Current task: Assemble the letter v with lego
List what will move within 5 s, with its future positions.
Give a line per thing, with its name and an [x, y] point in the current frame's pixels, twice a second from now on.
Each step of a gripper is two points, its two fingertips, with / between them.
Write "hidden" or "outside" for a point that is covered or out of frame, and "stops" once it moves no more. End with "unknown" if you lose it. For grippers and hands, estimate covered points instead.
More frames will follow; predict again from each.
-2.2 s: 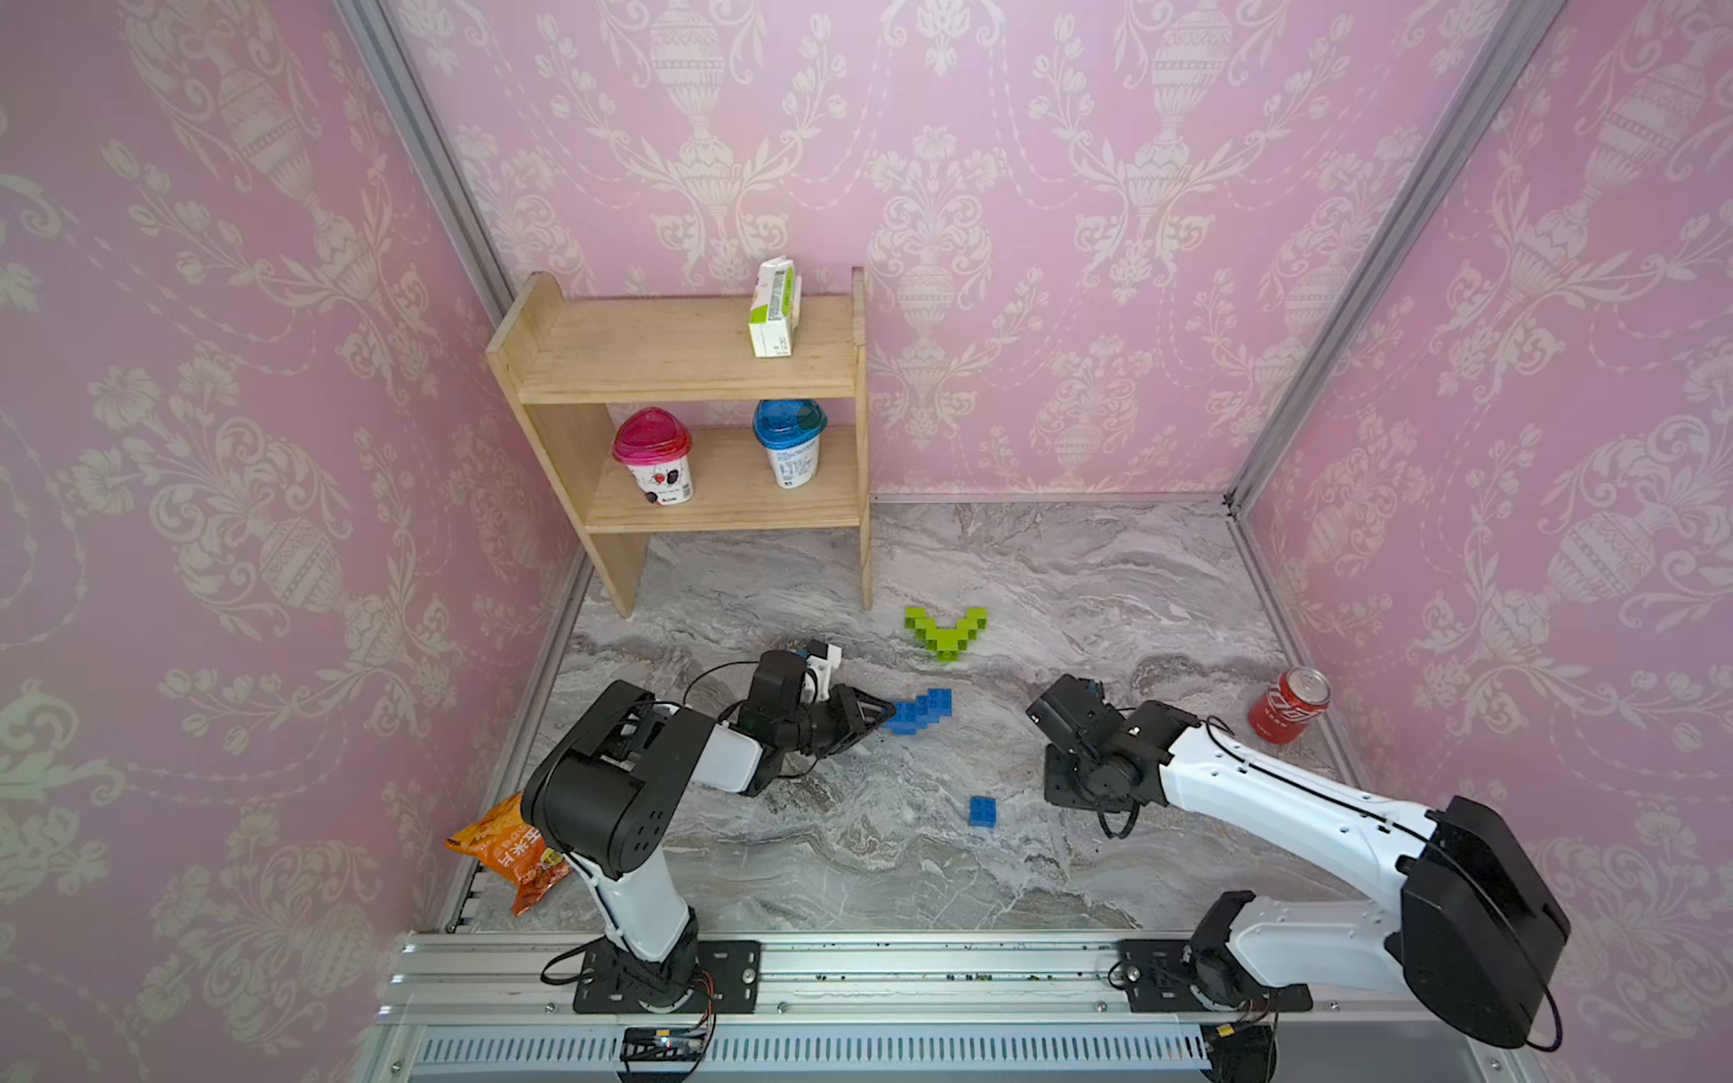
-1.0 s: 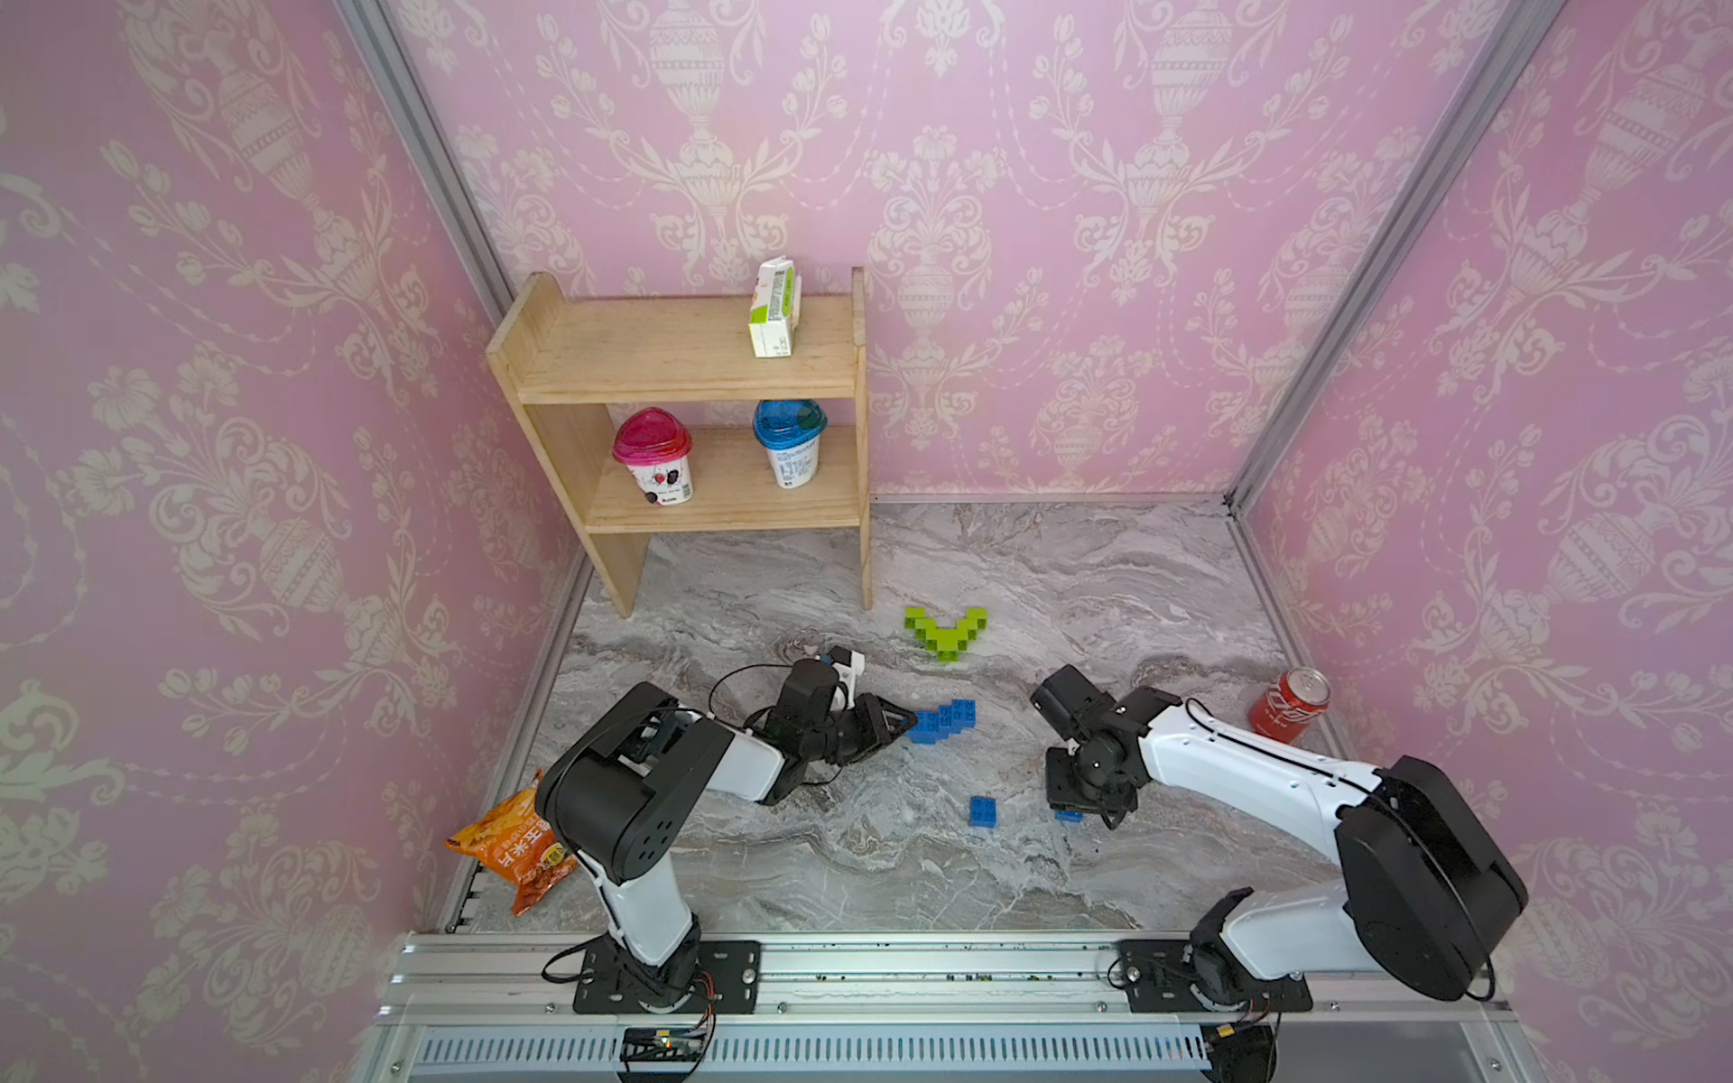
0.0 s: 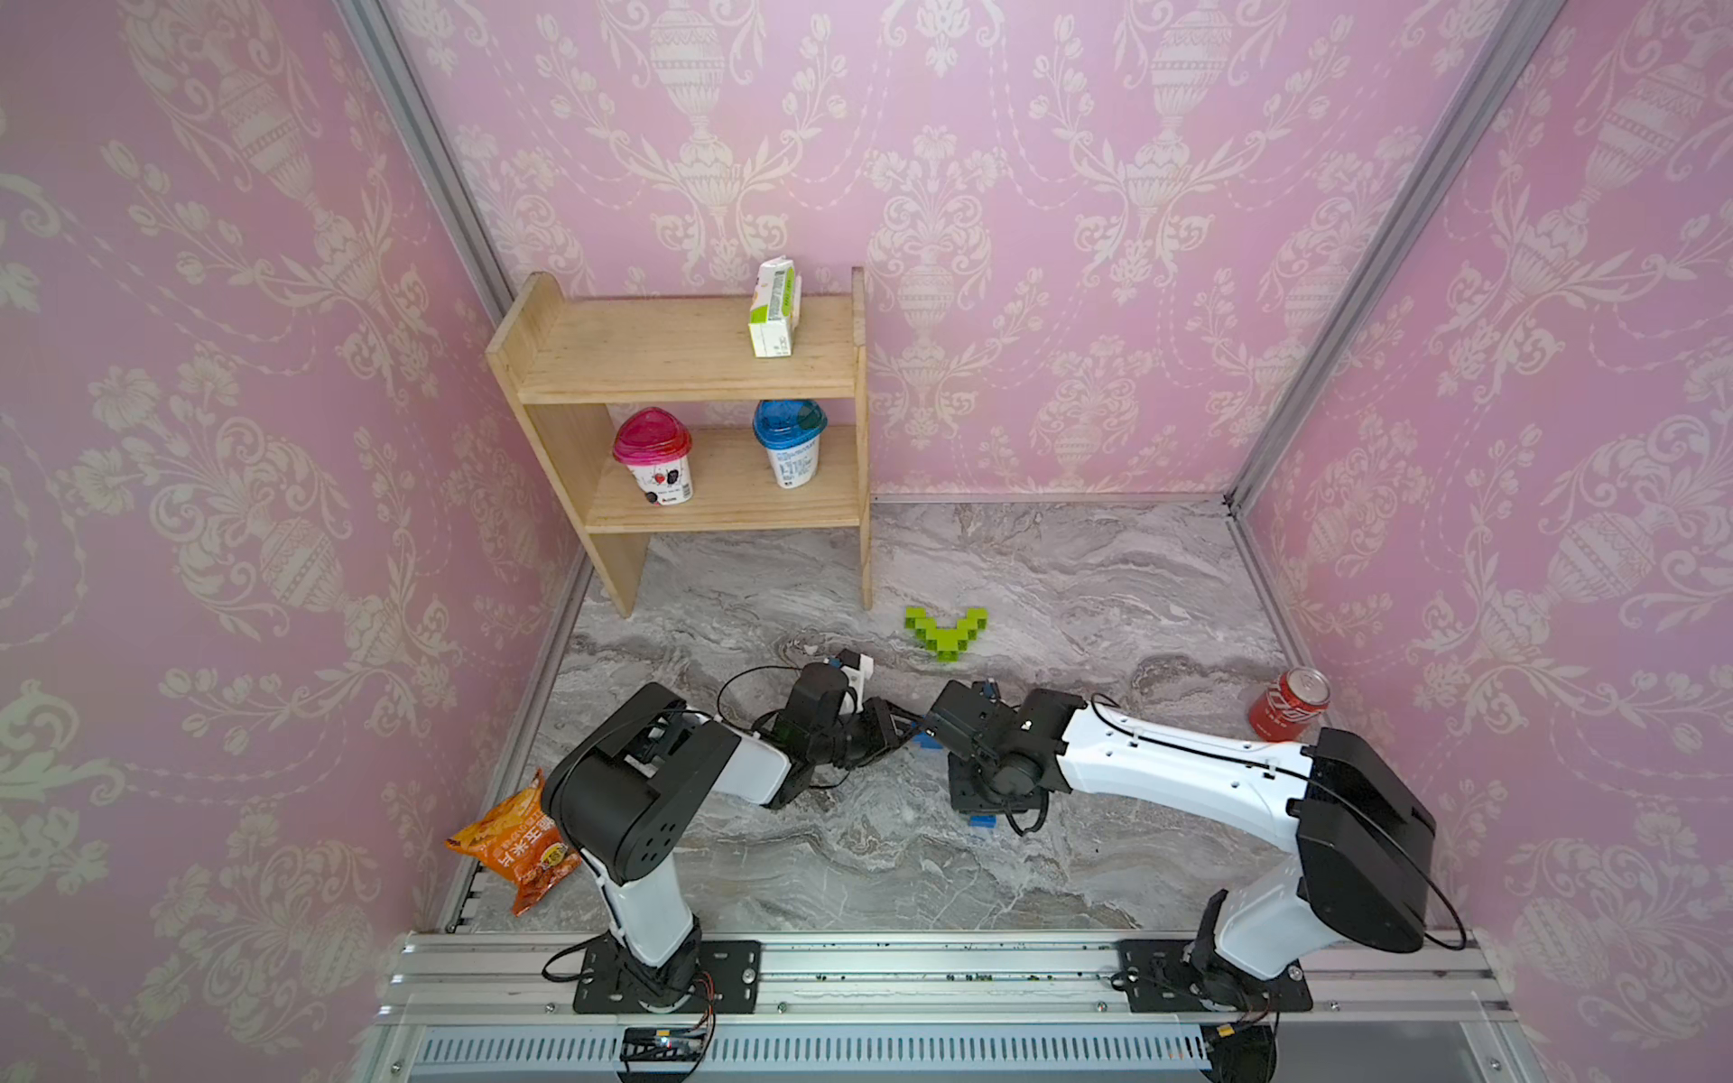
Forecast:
small blue lego brick: [983, 810] [983, 810] [978, 810] [975, 810] [975, 810] [934, 796] stops
small blue lego brick: [980, 804] [980, 807] [975, 804] [972, 804] [972, 804] [931, 791] stops
robot's right gripper: [965, 794]/[989, 794] [961, 796]/[984, 796] [958, 800]/[982, 801] [958, 798]/[982, 800] [957, 796]/[981, 799] [918, 786]/[941, 786] [910, 773]/[967, 774] [978, 705]/[1037, 715] [949, 710]/[982, 719] stops

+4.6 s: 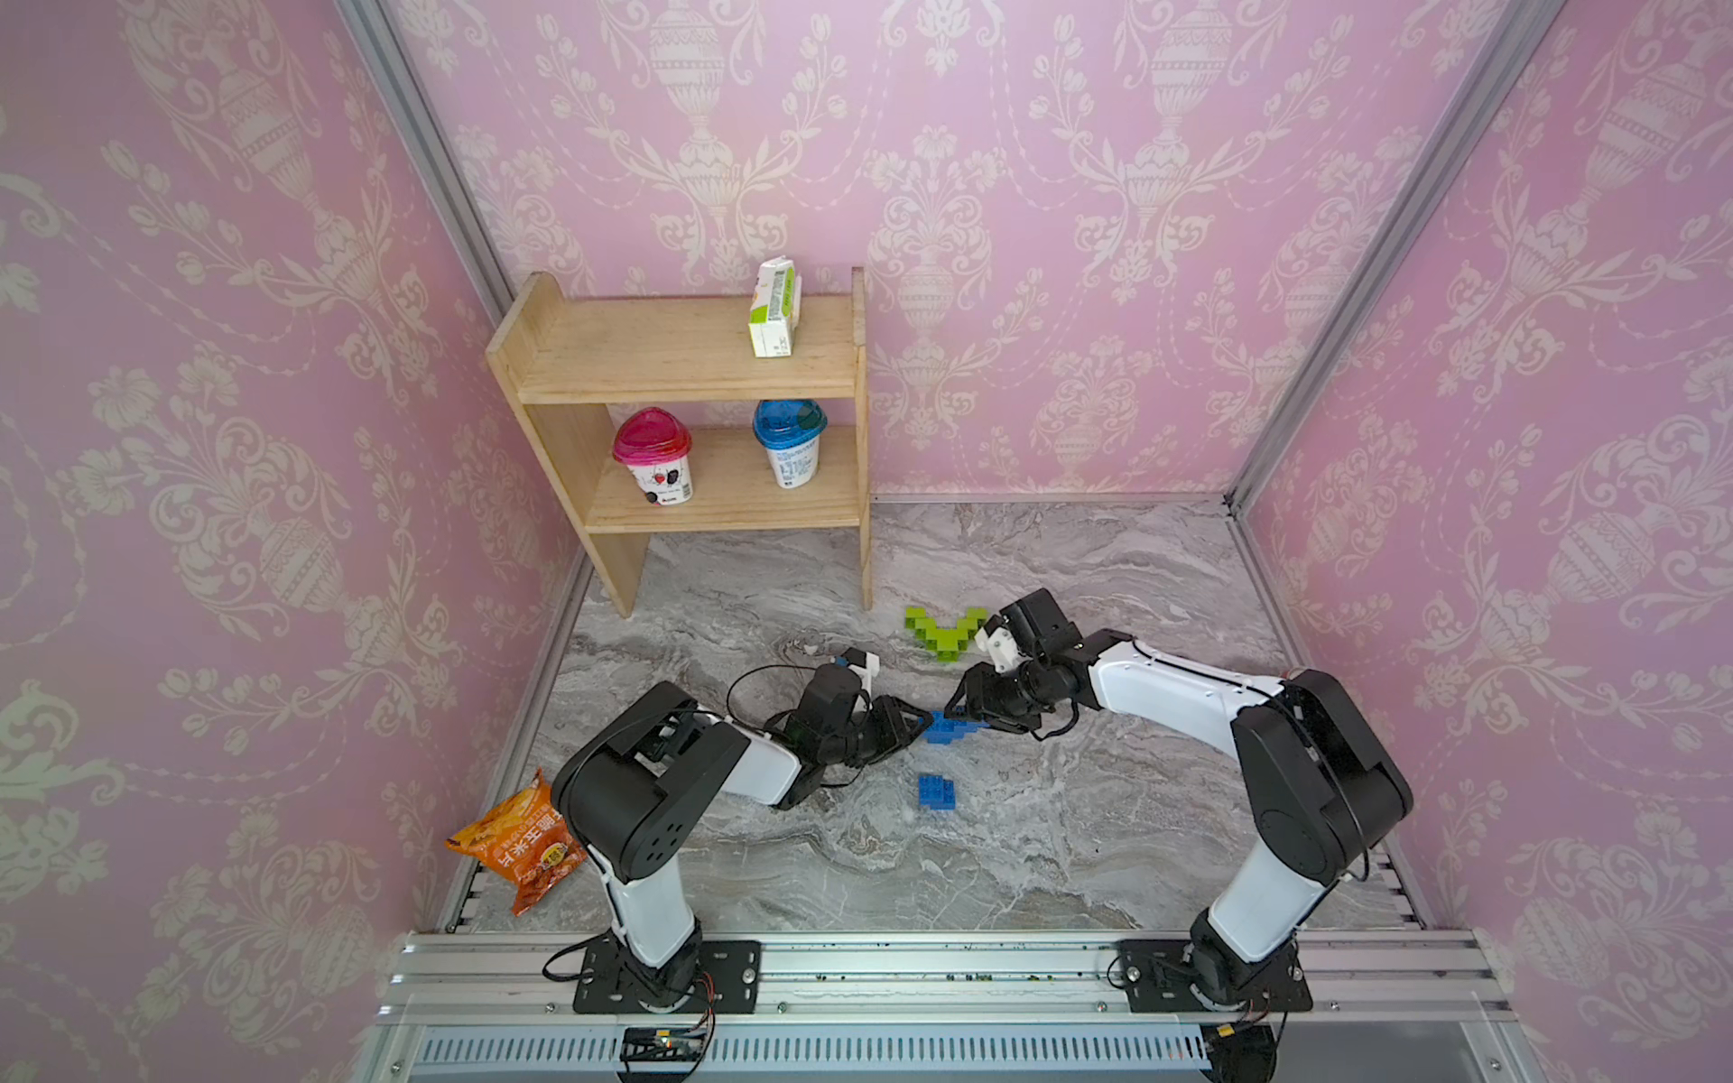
robot's right gripper: [945, 713]/[971, 722] [943, 713]/[974, 723] [947, 716]/[981, 728] [956, 699]/[1006, 706] [965, 706]/[1020, 701] [965, 714]/[1019, 709] [964, 715]/[1017, 710] [968, 710]/[1014, 720] [948, 718]/[986, 731] stops

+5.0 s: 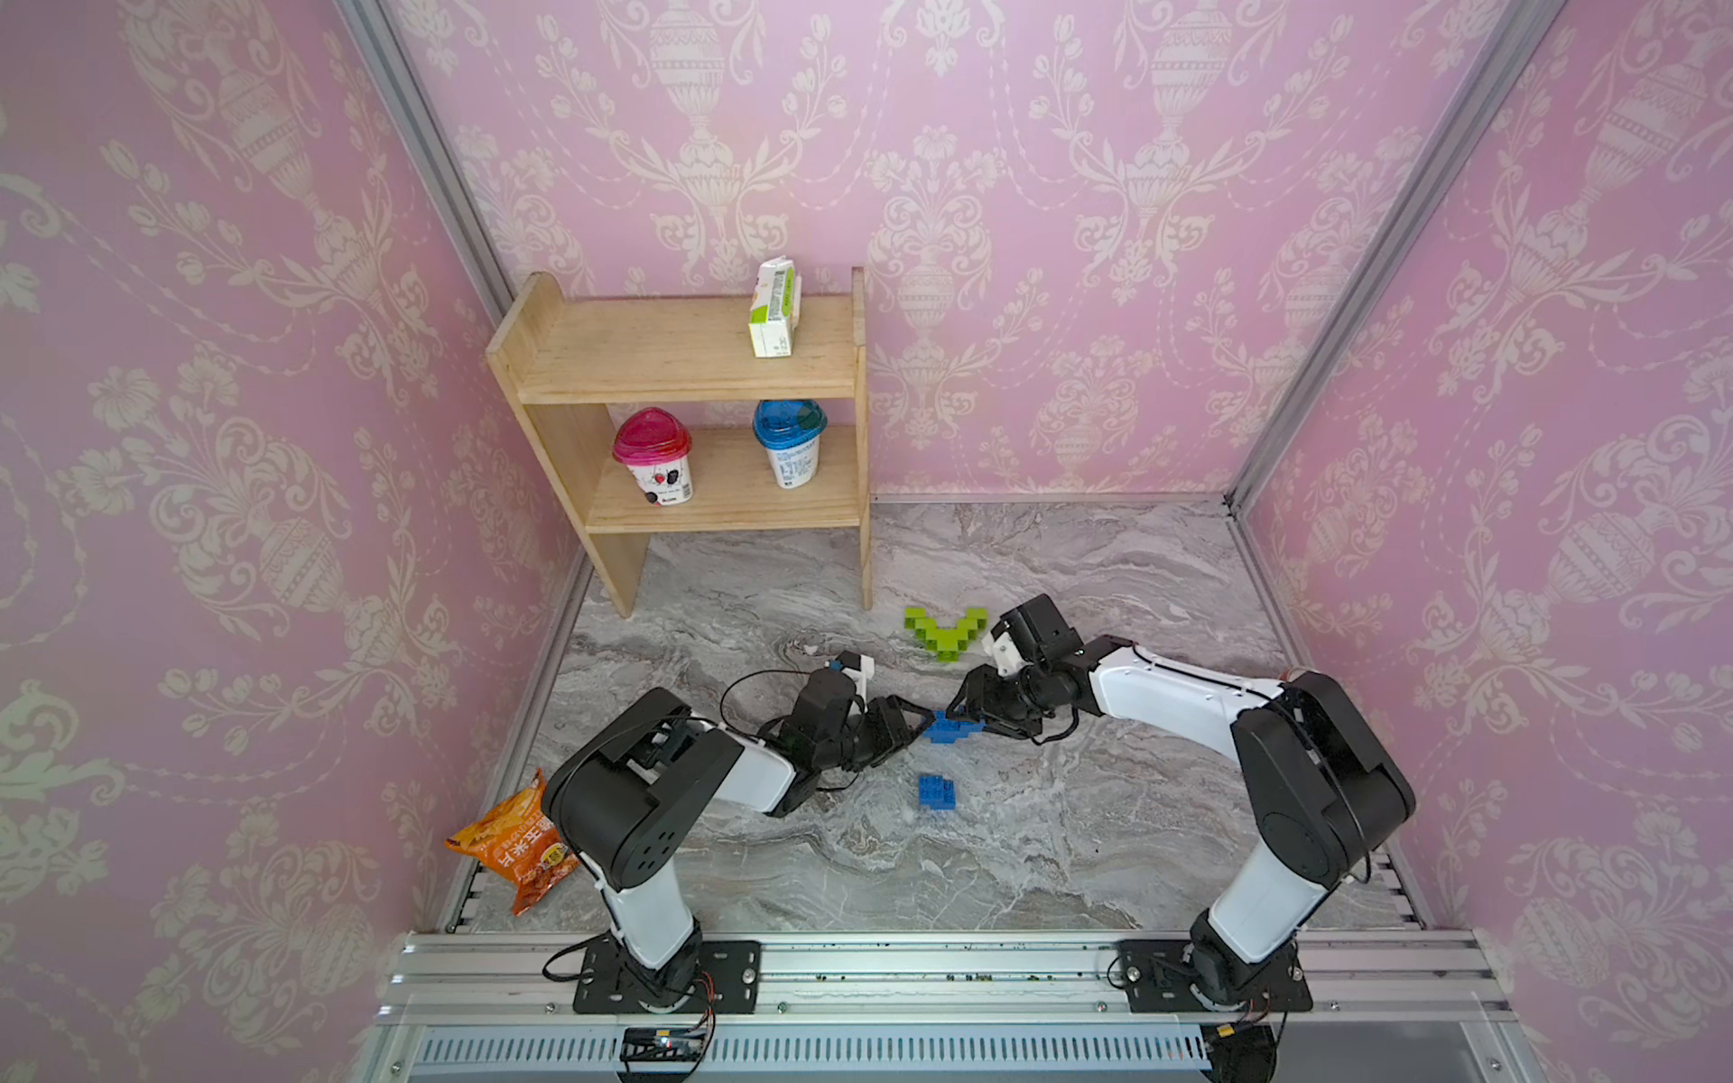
robot's left gripper: [913, 731]/[932, 717] [890, 742]/[919, 740] [923, 766]/[953, 776] [925, 779]/[953, 792] [905, 767]/[948, 798] [930, 794]/[961, 822] [930, 796]/[956, 820] [930, 795]/[950, 813] [929, 791]/[952, 811] [932, 792]/[950, 807] [897, 722]/[914, 736]

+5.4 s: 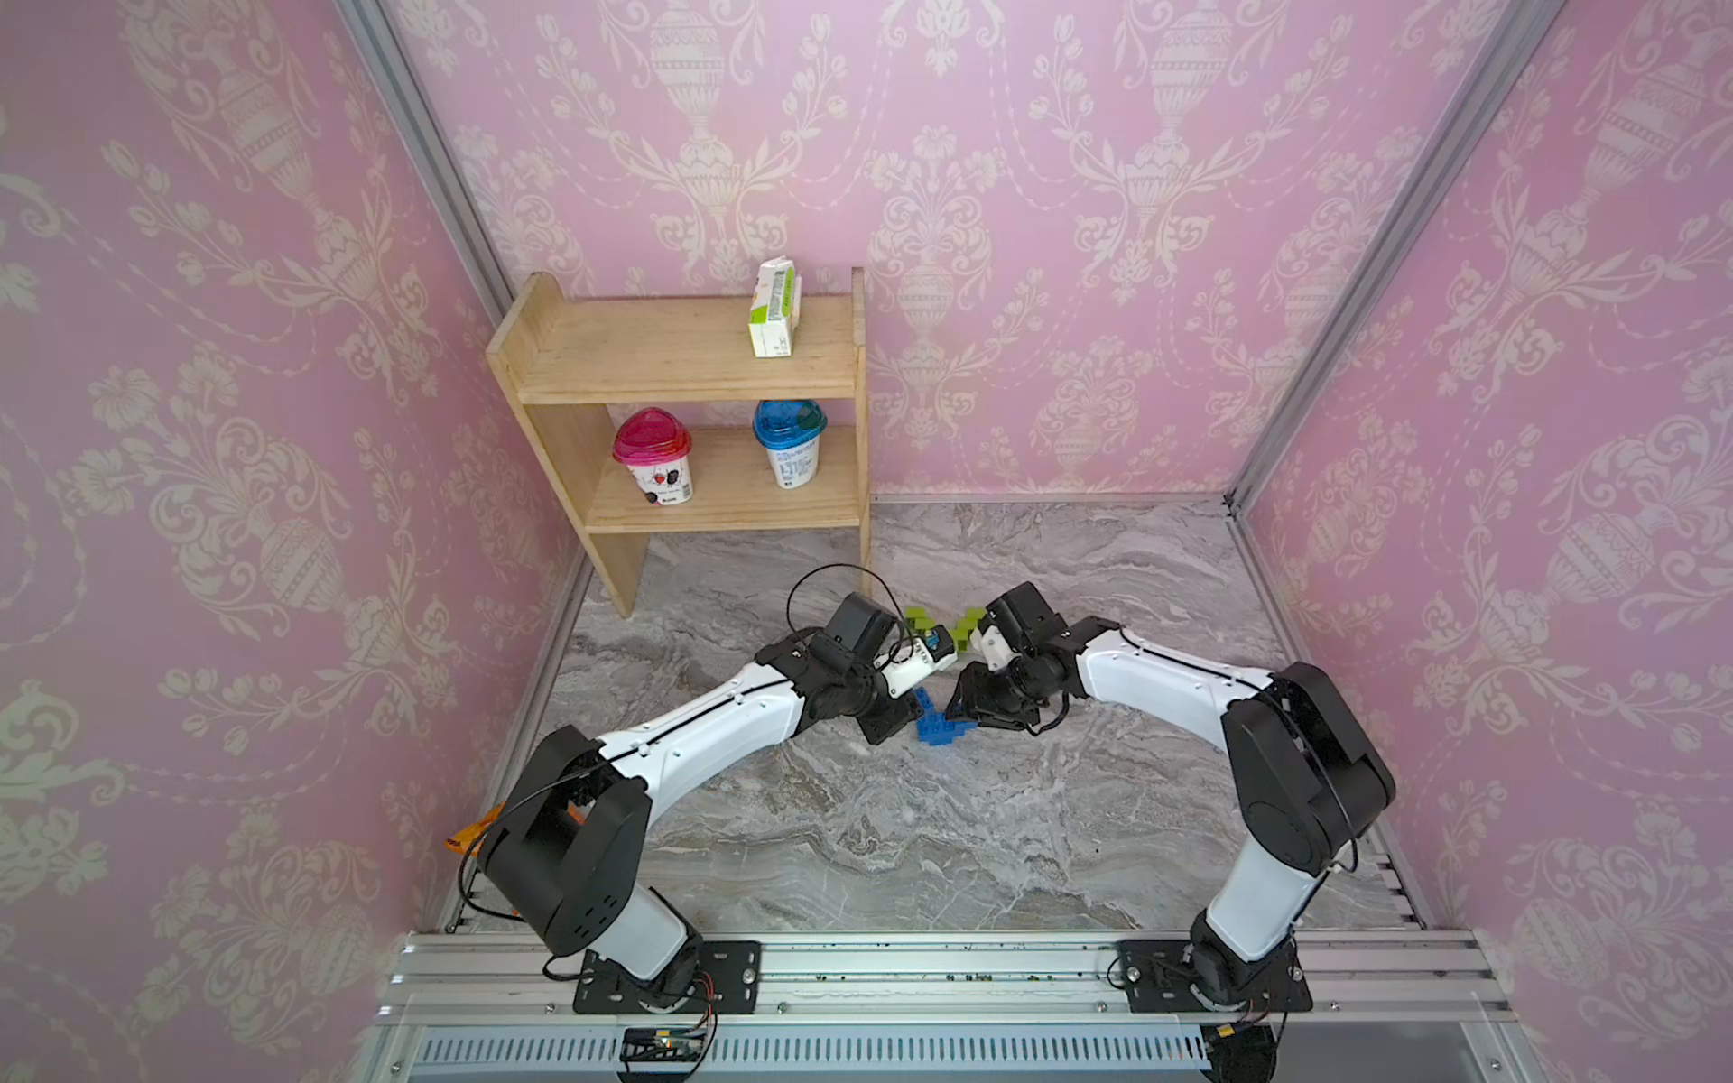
robot's left gripper: [907, 694]/[918, 714] [905, 710]/[912, 730] [905, 712]/[911, 732] [905, 713]/[911, 732] [905, 713]/[911, 732] [907, 713]/[912, 732] [898, 699]/[911, 739] [885, 629]/[919, 676] [836, 627]/[883, 653] [825, 631]/[873, 653] [821, 633]/[869, 655]
robot's right gripper: [946, 715]/[973, 721] [944, 715]/[970, 720] [944, 717]/[970, 723] [943, 718]/[969, 724] [943, 718]/[968, 724] [942, 719]/[969, 725] [939, 718]/[972, 725] [943, 710]/[987, 709] [957, 716]/[993, 708] [923, 720]/[939, 716] [919, 716]/[928, 714]

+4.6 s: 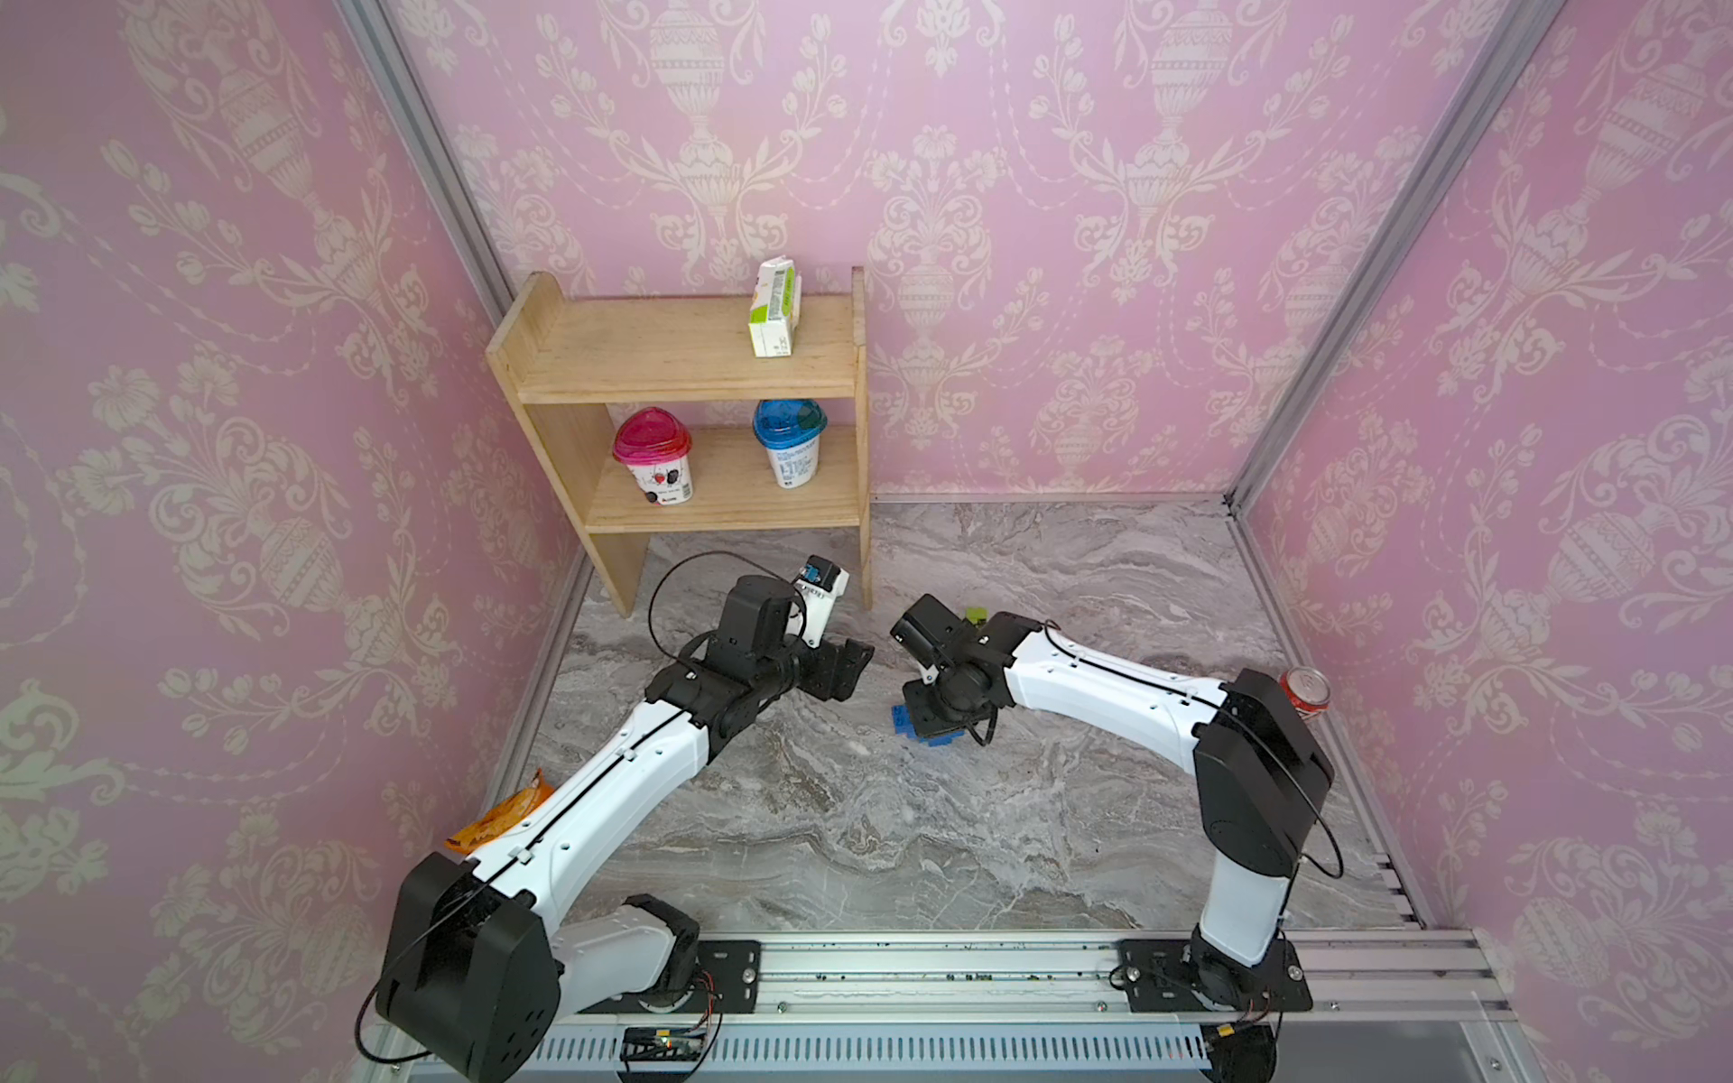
robot's left gripper: [823, 631]/[871, 653] [821, 634]/[869, 655] [820, 633]/[868, 654] [814, 627]/[866, 649] [773, 636]/[827, 643] [751, 641]/[804, 640] stops
robot's right gripper: [923, 722]/[935, 719] [919, 717]/[929, 715] [920, 720]/[929, 718] [942, 715]/[974, 707] [959, 726]/[995, 676] [944, 734]/[945, 694] [940, 743]/[939, 707] [939, 743]/[939, 716] [938, 748]/[938, 729] [933, 774]/[933, 758] [930, 772]/[930, 750]

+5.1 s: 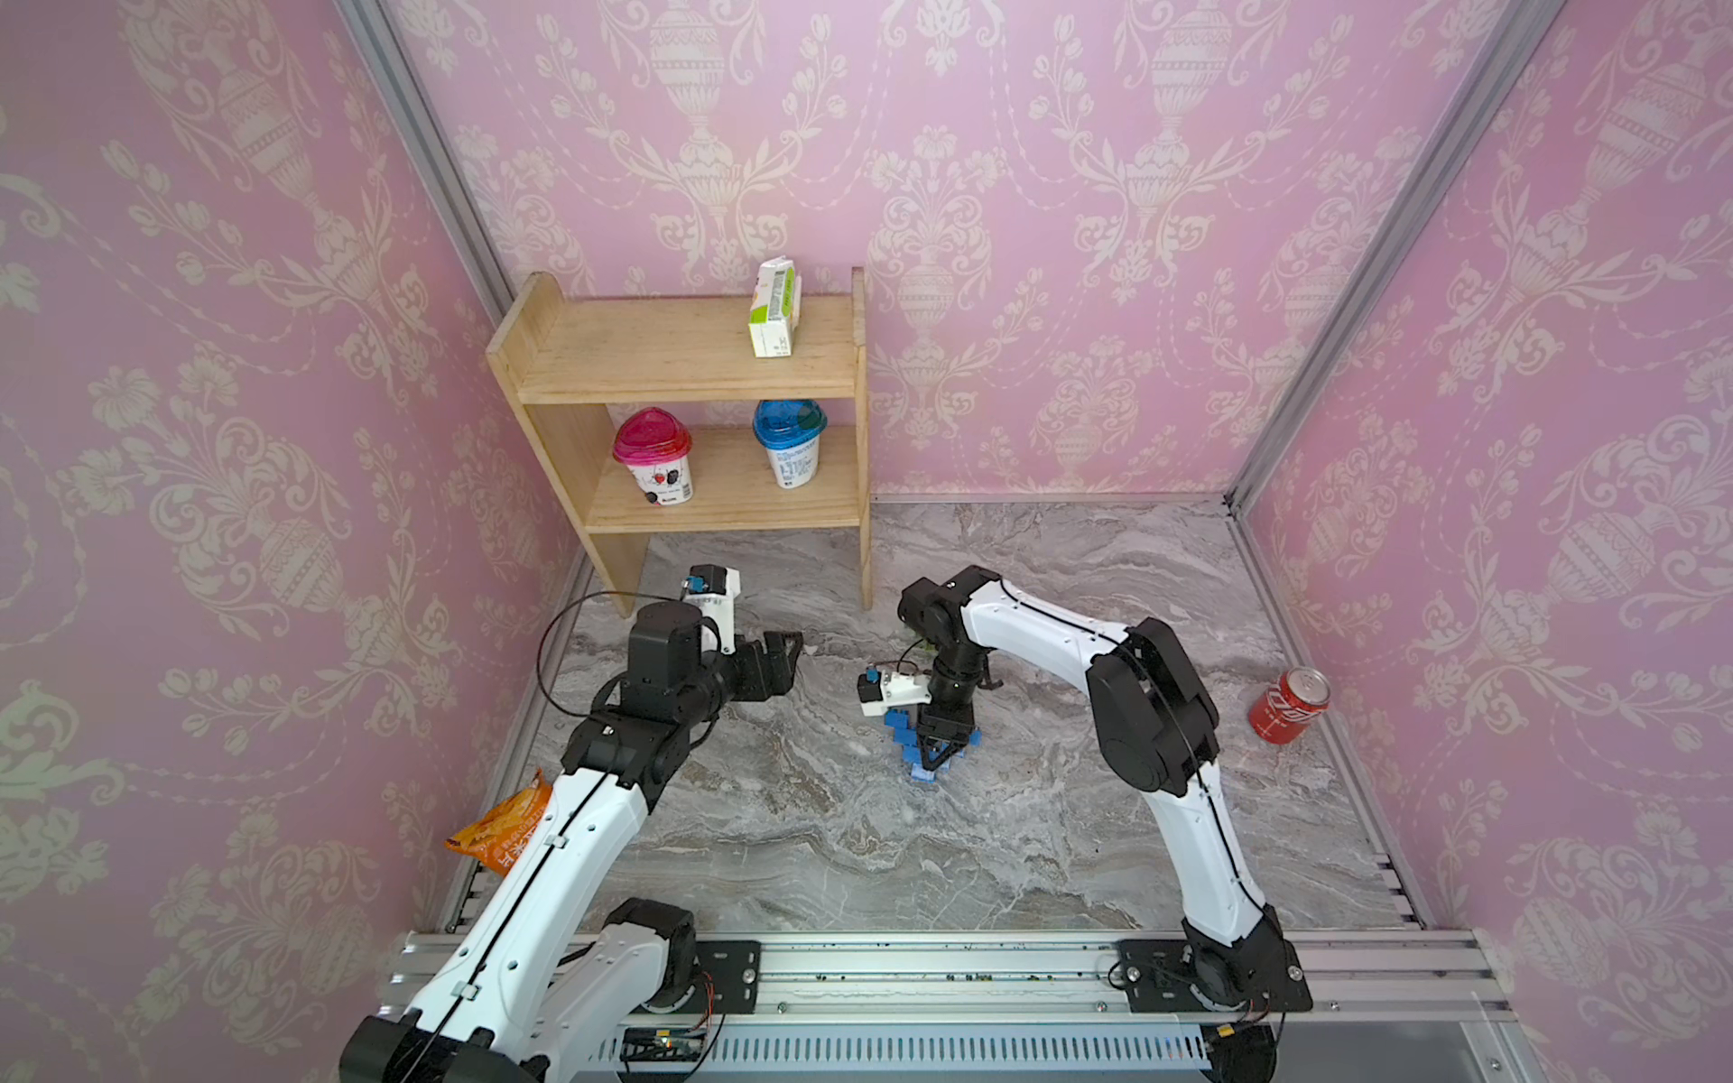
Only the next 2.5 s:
robot's left gripper: [746, 641]/[800, 639] [726, 646]/[790, 643] [663, 683]/[731, 678] [656, 653]/[722, 645] stops
robot's right gripper: [929, 768]/[929, 745] [941, 722]/[952, 686] [1072, 695]/[1133, 680] [1082, 645]/[1146, 637] [1098, 649]/[1162, 647] [1094, 648]/[1157, 645]

